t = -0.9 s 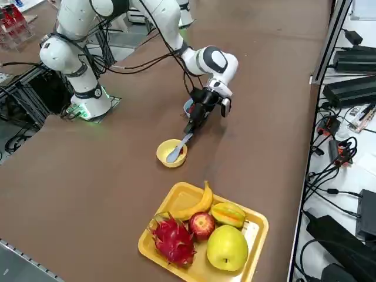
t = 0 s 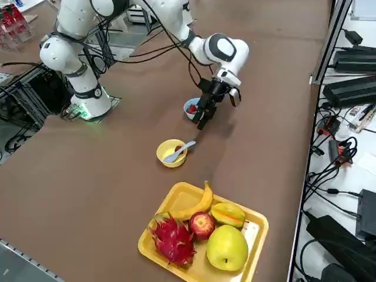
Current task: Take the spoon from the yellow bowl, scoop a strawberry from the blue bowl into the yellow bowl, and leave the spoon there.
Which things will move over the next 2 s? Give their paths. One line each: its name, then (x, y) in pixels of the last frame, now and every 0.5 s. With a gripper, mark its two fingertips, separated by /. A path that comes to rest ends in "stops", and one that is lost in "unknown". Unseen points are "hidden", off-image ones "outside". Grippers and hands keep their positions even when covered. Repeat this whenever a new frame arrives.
gripper: (194, 123)/(199, 129) (203, 105)/(209, 108) (199, 82)/(209, 80) (190, 65)/(202, 57) (178, 48)/(190, 37)

